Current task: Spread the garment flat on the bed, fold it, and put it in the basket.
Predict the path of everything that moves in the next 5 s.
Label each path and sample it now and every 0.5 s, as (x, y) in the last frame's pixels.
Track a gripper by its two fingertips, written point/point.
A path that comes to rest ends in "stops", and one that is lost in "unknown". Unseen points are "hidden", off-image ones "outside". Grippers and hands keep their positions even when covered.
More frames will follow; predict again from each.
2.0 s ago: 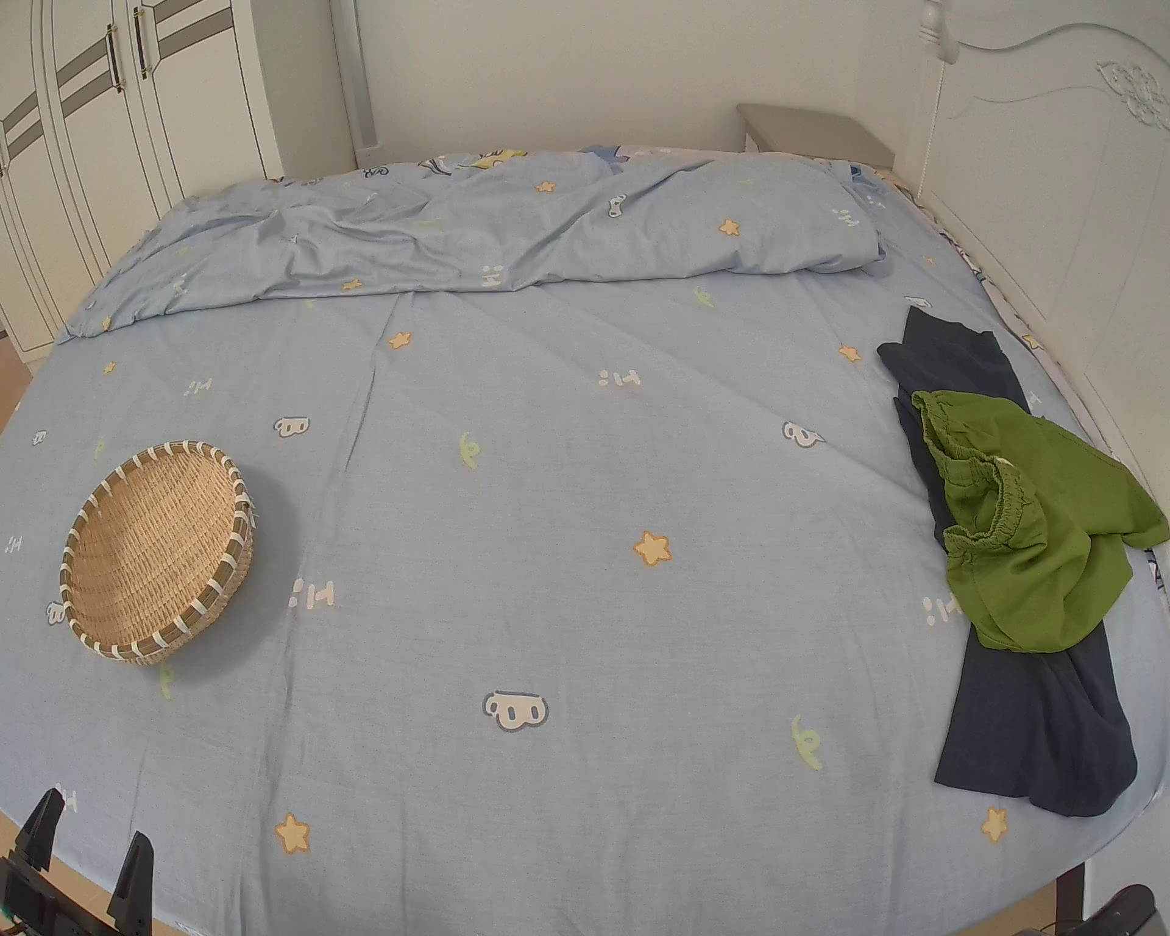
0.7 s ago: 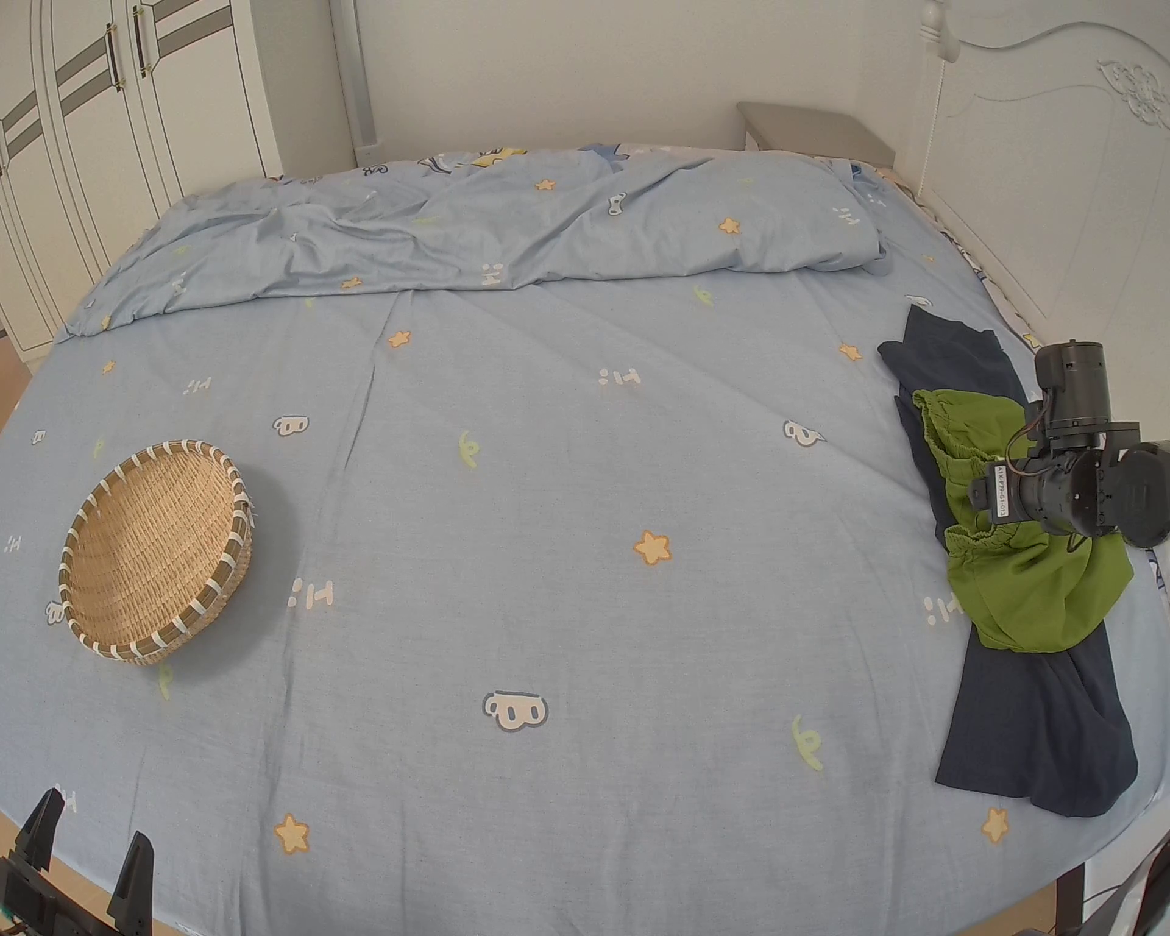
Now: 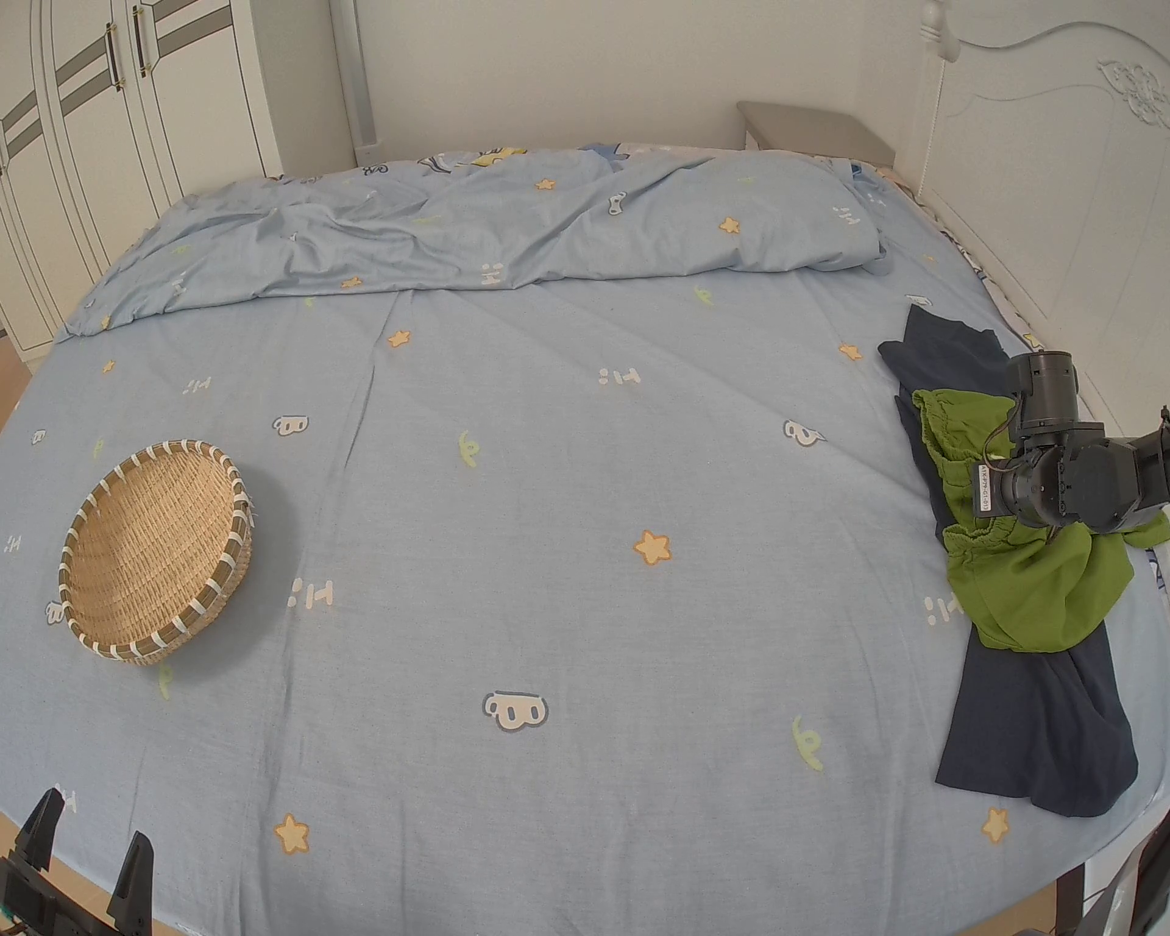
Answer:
green drawstring shorts: (1027, 521) (1029, 524) (993, 514) (906, 547) (785, 585) (701, 613) (680, 627) stops
robot's left gripper: (54, 785)/(135, 830) (54, 786)/(135, 830) (54, 786)/(135, 830) (54, 786)/(135, 830) (54, 786)/(135, 830) (54, 786)/(135, 830) (53, 784)/(135, 830) (15, 720)/(59, 810) (187, 643)/(227, 673) (328, 685)/(378, 697) (383, 717)/(432, 735)
robot's right gripper: (984, 486)/(1015, 482) (995, 492)/(1004, 490) (929, 403)/(939, 404) (791, 426)/(803, 429) (593, 375)/(610, 380) (467, 483)/(592, 494) (514, 529)/(642, 535) (748, 472)/(838, 512) (875, 514)/(938, 554) (908, 524)/(963, 563) (915, 535)/(968, 572)

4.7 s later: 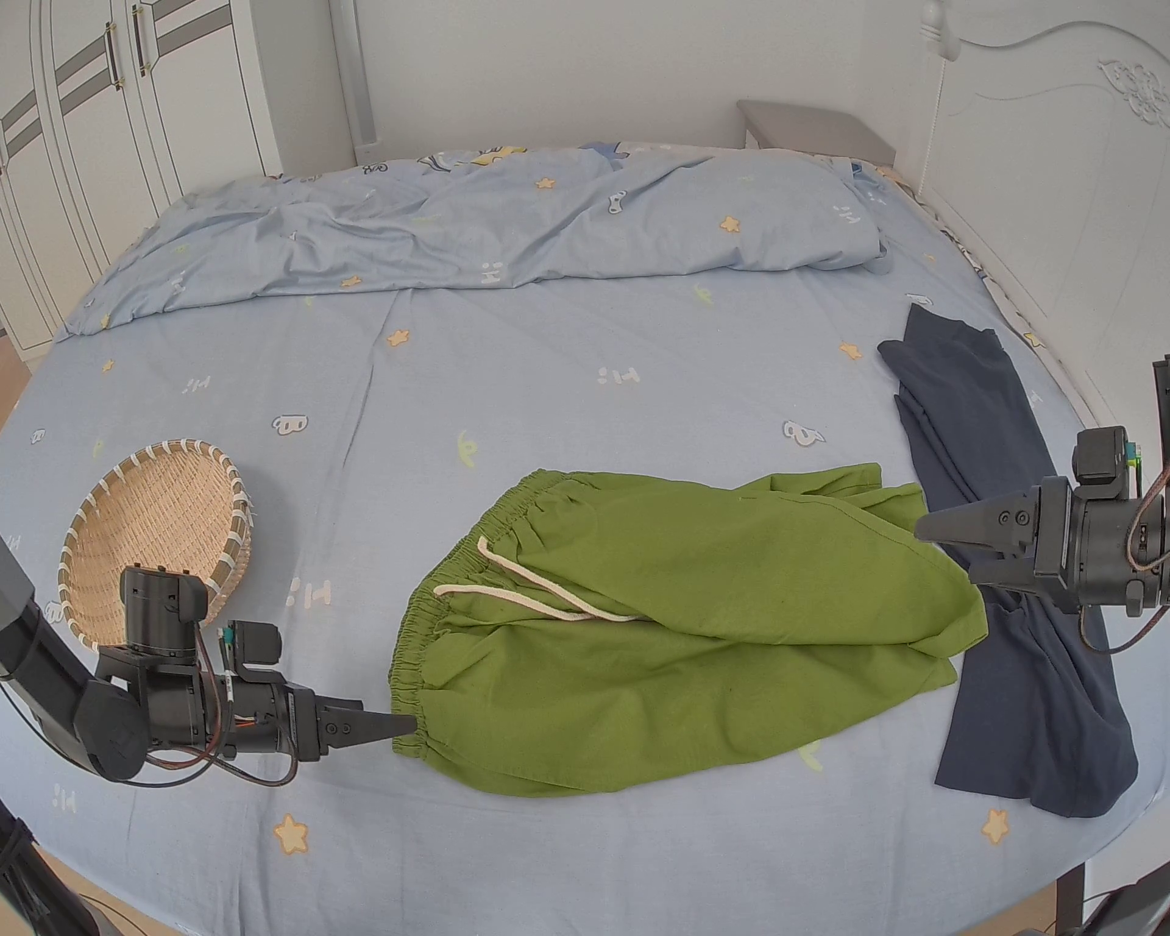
green drawstring shorts: (680, 627) (680, 627) (680, 628) (679, 633) (662, 638) (637, 631) (616, 625) (616, 625) (616, 625) (616, 625) (607, 649)
robot's left gripper: (357, 700)/(406, 715) (398, 711)/(447, 729) (415, 698)/(445, 707) (420, 726)/(425, 726) (382, 745)/(387, 742) (319, 660)/(323, 657) (312, 648)/(315, 645) (312, 649)/(316, 646) (312, 648)/(316, 644) (312, 647)/(315, 644) (304, 660)/(308, 656)
robot's right gripper: (913, 529)/(966, 567) (914, 536)/(967, 573) (914, 537)/(968, 574) (914, 541)/(968, 578) (917, 588)/(970, 613) (920, 659)/(957, 670) (876, 710)/(913, 705) (853, 724)/(892, 716) (837, 728)/(874, 721) (842, 731)/(857, 729) (854, 741)/(857, 740)

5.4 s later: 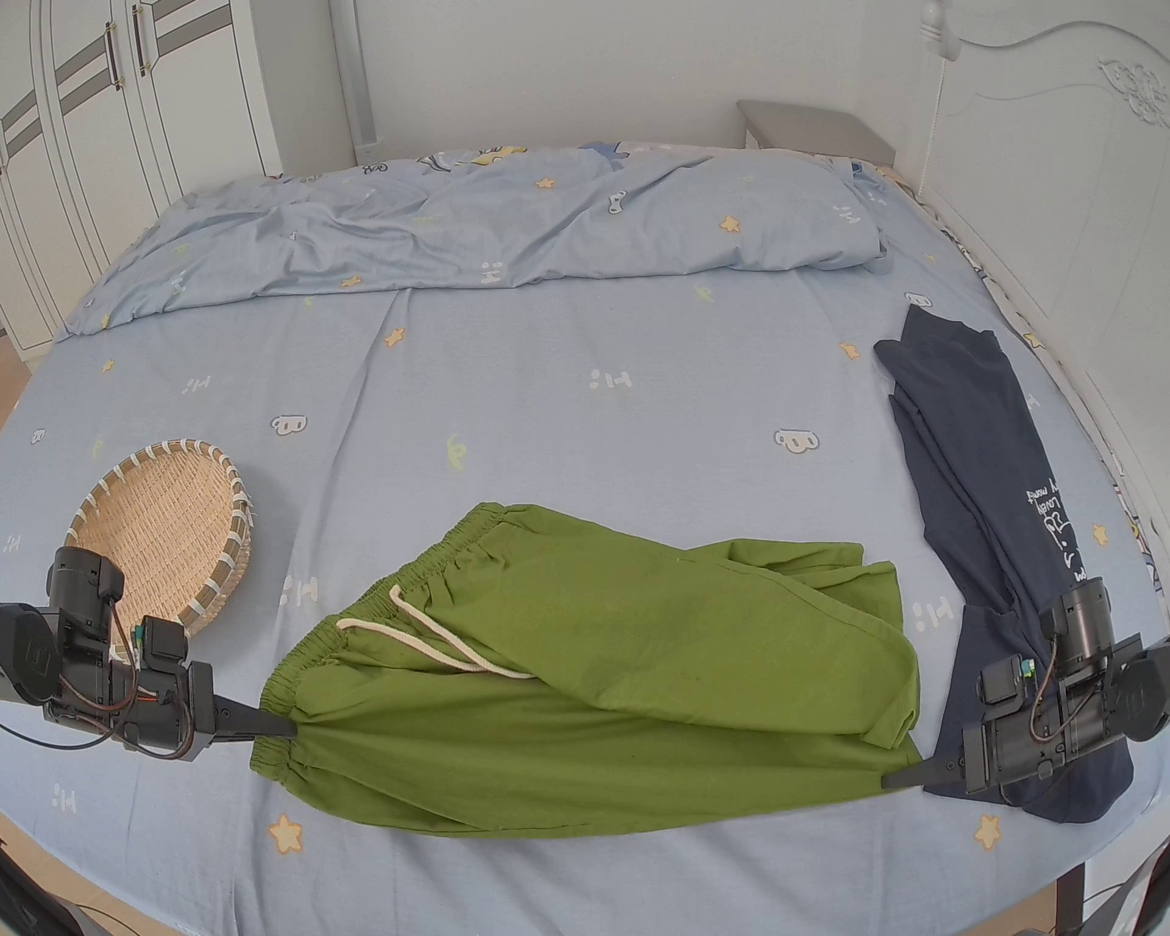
green drawstring shorts: (596, 680) (593, 719) (594, 737) (596, 739) (596, 739) (596, 739) (596, 739) (596, 739) (585, 726) (568, 705) (567, 704)
robot's left gripper: (282, 722)/(286, 719) (277, 796)/(281, 794) (275, 811)/(293, 805) (249, 784)/(286, 769) (246, 623)/(287, 602) (350, 521)/(404, 495) (436, 570)/(493, 545) (468, 579)/(483, 573) (437, 547)/(443, 544) (358, 495)/(363, 491) (357, 496)/(362, 492)
robot's right gripper: (880, 779)/(883, 778) (882, 830)/(885, 829) (857, 861)/(881, 847) (868, 830)/(905, 802) (937, 680)/(969, 656) (965, 593)/(993, 573) (957, 597)/(987, 576) (954, 599)/(985, 578) (952, 602)/(983, 581) (939, 612)/(975, 591) (853, 659)/(920, 612)

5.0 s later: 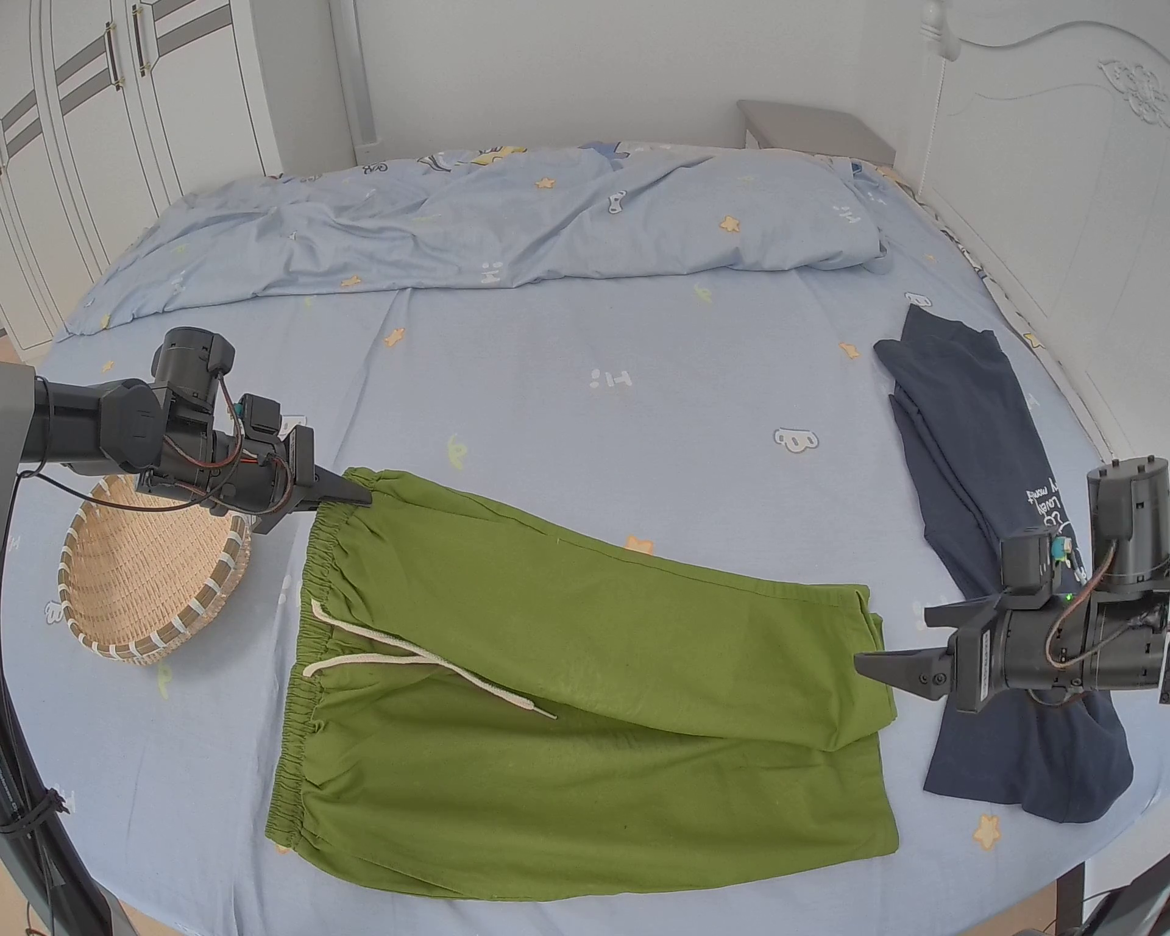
green drawstring shorts: (567, 704) (567, 704) (567, 704) (567, 704) (567, 703) (573, 695) (585, 678) (594, 660) (592, 638) (589, 624) (585, 623)
robot's left gripper: (357, 496)/(362, 492) (356, 497)/(361, 493) (356, 497)/(361, 493) (355, 497)/(361, 493) (355, 496)/(361, 492) (350, 499)/(356, 495) (338, 487)/(343, 484) (331, 472)/(336, 469) (316, 455)/(320, 453) (310, 435)/(314, 433) (315, 439)/(320, 437)
robot's right gripper: (853, 659)/(920, 612) (828, 576)/(889, 550) (848, 599)/(907, 583) (851, 619)/(904, 608) (872, 619)/(875, 618) (890, 578)/(894, 578) (920, 569)/(923, 566) (913, 492)/(916, 490) (850, 363)/(853, 363) (827, 345)/(830, 346) (818, 346)/(822, 346)

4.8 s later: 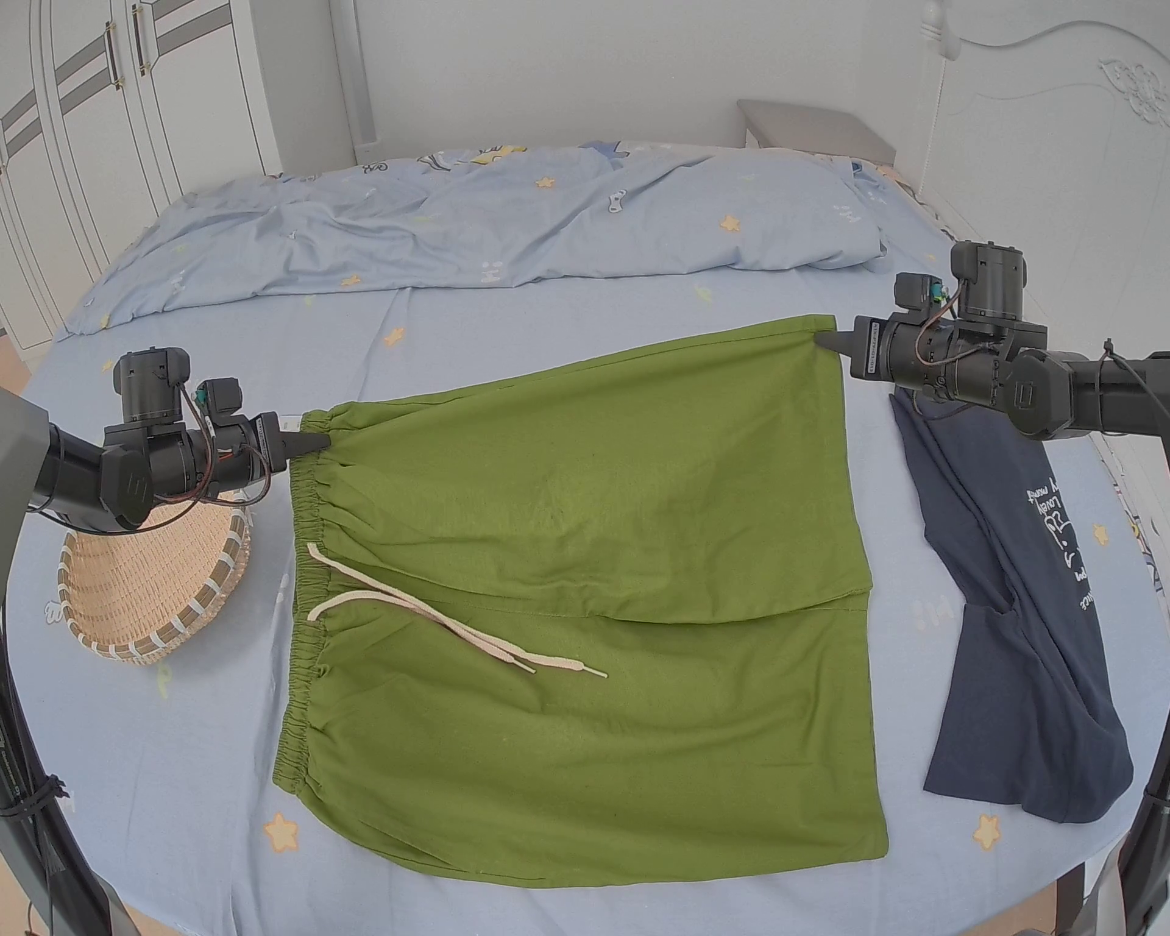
green drawstring shorts: (587, 622) (583, 625) (580, 643) stops
robot's left gripper: (312, 439)/(316, 437) (319, 436)/(323, 435) (302, 447)/(351, 429) (291, 454)/(338, 418) (279, 659)/(320, 616) (263, 784)/(303, 766) (274, 785)/(313, 769) (288, 763)/(323, 745) (301, 762)/(305, 760) (285, 786)/(287, 784) (287, 779)/(290, 777)
robot's right gripper: (822, 339)/(826, 339) (812, 363)/(815, 363) (782, 389)/(839, 393) (811, 458)/(868, 469) (849, 573)/(905, 585) (872, 627)/(925, 632) (876, 627)/(927, 631) (870, 637)/(923, 640) (865, 642)/(918, 644) (856, 766)/(907, 754) (832, 842)/(882, 819)

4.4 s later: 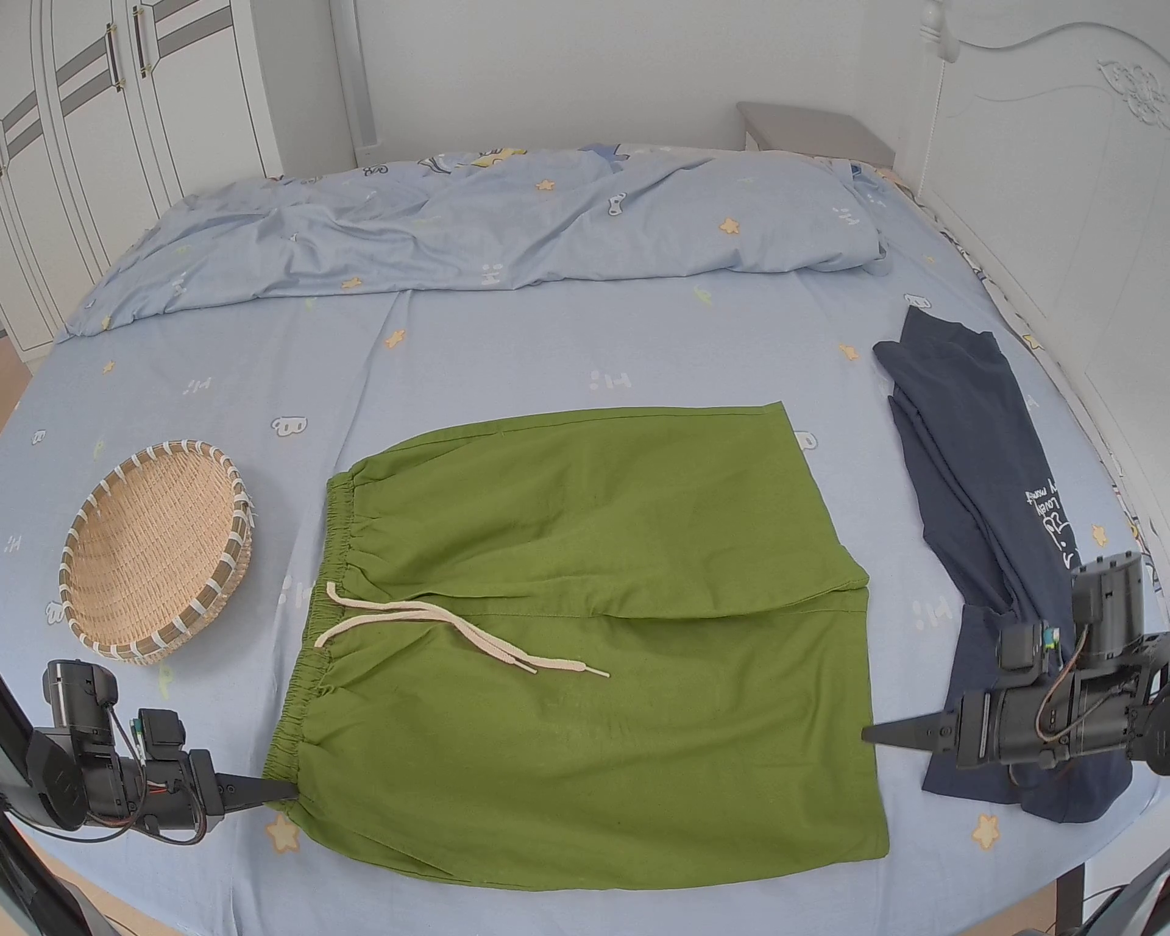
green drawstring shorts: (578, 651) (578, 651) (578, 651) (578, 652) (579, 659) (581, 666) (582, 680) (580, 680) (586, 628) (599, 559) (608, 528)
robot's left gripper: (286, 786)/(289, 784) (286, 779)/(289, 778) (286, 778)/(289, 776) (286, 784)/(289, 782) (285, 786)/(288, 784) (278, 789)/(281, 788) (272, 828)/(275, 826) (272, 838)/(276, 835) (238, 707)/(241, 702) (241, 557)/(244, 550) (274, 500)/(278, 493)
robot's right gripper: (859, 731)/(912, 725) (838, 836)/(889, 813) (817, 872)/(864, 849) (806, 865)/(849, 849) (834, 860)/(840, 858) (845, 878)/(850, 876) (863, 914)/(867, 913) (873, 869)/(877, 868) (897, 692)/(900, 693) (884, 474)/(888, 478) (841, 373)/(846, 377)

